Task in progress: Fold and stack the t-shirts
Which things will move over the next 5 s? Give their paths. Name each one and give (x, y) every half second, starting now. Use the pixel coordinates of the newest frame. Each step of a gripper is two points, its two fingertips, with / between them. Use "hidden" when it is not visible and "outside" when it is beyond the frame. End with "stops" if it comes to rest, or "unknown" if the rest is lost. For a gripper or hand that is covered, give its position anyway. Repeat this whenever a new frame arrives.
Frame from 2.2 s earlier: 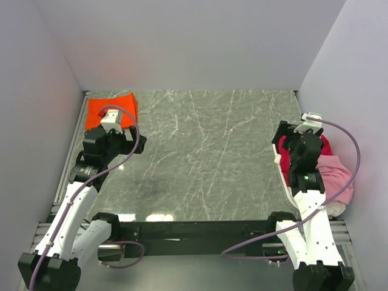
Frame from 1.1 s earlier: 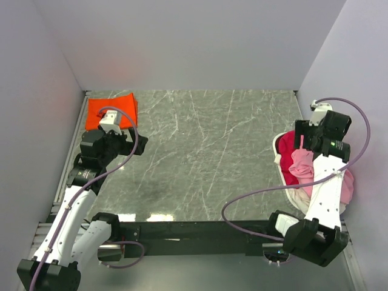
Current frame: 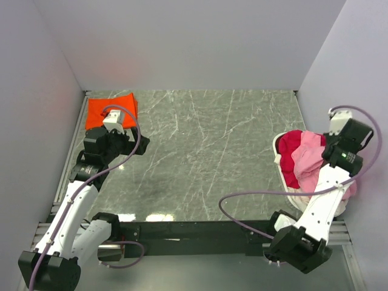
pink t-shirt: (320, 166) (330, 135) (247, 117) (206, 147) (203, 155) (203, 155) (203, 155) (203, 155) (202, 151) (200, 133) (210, 115)
robot's left gripper: (130, 137)/(149, 139) (129, 137)/(148, 138) (125, 136)/(145, 137) (120, 136)/(141, 136) (142, 147)/(157, 146) (151, 161)/(162, 157) (155, 166)/(164, 162) (160, 163)/(166, 161) (165, 159)/(165, 159) (145, 106)/(145, 106) (152, 129)/(152, 129)
robot's right gripper: (341, 151)/(341, 151) (371, 76)/(371, 76) (283, 49)/(283, 49) (230, 100)/(235, 99) (231, 134)/(241, 126) (225, 117)/(234, 111) (221, 118)/(230, 114) (222, 118)/(229, 116) (225, 117)/(226, 117) (226, 88)/(226, 88) (255, 124)/(255, 123)

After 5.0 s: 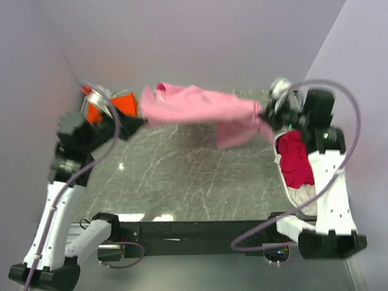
pink t-shirt: (209, 112) (217, 152) (217, 152) (217, 152) (217, 152) (216, 154) (214, 157) (214, 157) (214, 157) (211, 159) (198, 163)
robot's left gripper: (147, 118)/(147, 118) (157, 177)/(166, 175) (167, 149)/(176, 147) (167, 154)/(176, 154) (172, 158)/(172, 158) (171, 154)/(171, 154) (177, 209)/(180, 210) (172, 141)/(183, 140) (180, 127)/(190, 126) (175, 135)/(175, 135) (156, 171)/(156, 171)
robot's right gripper: (256, 114)/(257, 113) (253, 178)/(259, 167) (244, 157)/(252, 152) (246, 157)/(254, 152) (246, 158)/(254, 153) (247, 158)/(255, 153) (256, 160)/(265, 154) (249, 143)/(257, 139) (248, 141)/(256, 138) (243, 144)/(251, 140) (232, 144)/(239, 139)

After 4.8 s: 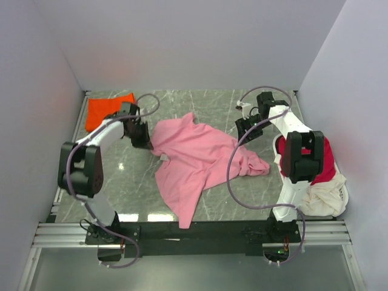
pink t-shirt: (199, 161) (198, 165) (198, 165) (197, 159) (196, 163) (195, 170) (195, 170) (198, 167) (207, 166) stops
robot's left gripper: (154, 148)/(154, 148) (156, 169)/(156, 169) (156, 160)/(156, 160) (151, 136)/(151, 136) (153, 163)/(153, 163) (154, 170)/(154, 170) (154, 169)/(154, 169) (154, 169)/(154, 169) (155, 179)/(155, 179) (153, 184)/(157, 182) (154, 141)/(161, 138)
robot's right gripper: (238, 145)/(246, 141) (223, 138)/(230, 133) (223, 140)/(225, 139) (225, 111)/(225, 111) (230, 200)/(231, 192) (211, 178)/(210, 168) (204, 192)/(199, 184) (219, 157)/(219, 157) (265, 155)/(269, 151) (219, 152)/(222, 145) (217, 145)/(221, 140)

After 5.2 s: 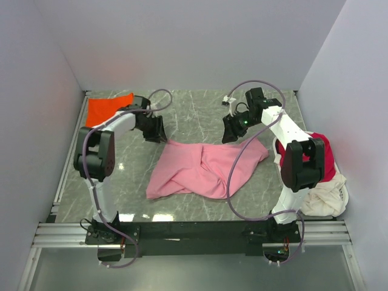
pink t-shirt: (205, 168) (205, 168) (205, 168) (204, 168) (202, 167) (195, 164) (195, 166) (195, 166) (195, 166) (195, 165) (189, 153)
robot's left gripper: (161, 142)/(167, 140) (163, 141)/(170, 143) (167, 140)/(173, 142) (173, 141)/(173, 141) (151, 143)/(151, 143) (141, 135)/(141, 135) (142, 148)/(142, 148) (143, 148)/(143, 148) (143, 148)/(143, 148) (142, 146)/(142, 146) (118, 119)/(118, 119)
robot's right gripper: (222, 142)/(226, 138) (222, 144)/(226, 139) (223, 143)/(227, 139) (224, 144)/(228, 139) (228, 143)/(232, 139) (228, 145)/(233, 140) (191, 145)/(190, 136) (191, 148)/(190, 139) (190, 146)/(190, 144) (193, 136)/(193, 136) (238, 101)/(238, 101)

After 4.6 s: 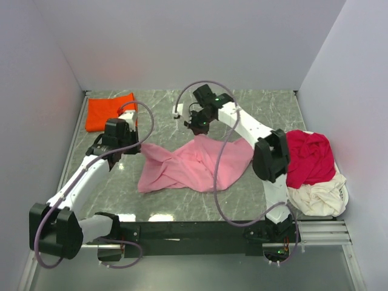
pink t-shirt: (195, 165) (188, 151) (180, 136) (184, 146) (195, 173) (193, 167) (191, 157) (191, 158) (191, 159) (191, 161) (192, 162)
robot's left gripper: (141, 145)/(141, 145) (113, 114)/(113, 114) (62, 82)/(62, 82) outside (114, 91)/(114, 91) (127, 105)/(127, 105) (132, 93)/(132, 93) (130, 94)/(130, 94) (132, 101)/(132, 101) (129, 107)/(129, 107) (129, 116)/(129, 116)
robot's right gripper: (195, 133)/(195, 133) (244, 98)/(244, 98) (292, 74)/(292, 74) (378, 52)/(378, 52) (276, 79)/(276, 79) (250, 103)/(250, 103) (253, 95)/(253, 95) (251, 102)/(251, 102) (254, 102)/(254, 102) (255, 105)/(255, 105) (257, 98)/(257, 98)

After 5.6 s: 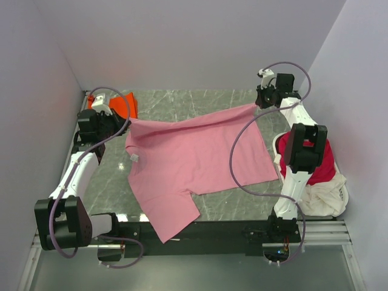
robot's left gripper: (130, 121)/(130, 121) (134, 137)/(134, 137) (137, 151)/(143, 148) (142, 137)/(152, 134) (150, 147)/(157, 146) (157, 150)/(158, 150) (168, 162)/(174, 162) (154, 137)/(161, 135) (156, 149)/(161, 147) (162, 151)/(162, 151) (178, 157)/(181, 157)
robot's right gripper: (257, 102)/(257, 102) (259, 126)/(273, 120) (258, 120)/(272, 114) (244, 130)/(254, 122) (239, 135)/(248, 125) (239, 135)/(248, 125) (240, 135)/(249, 125) stops

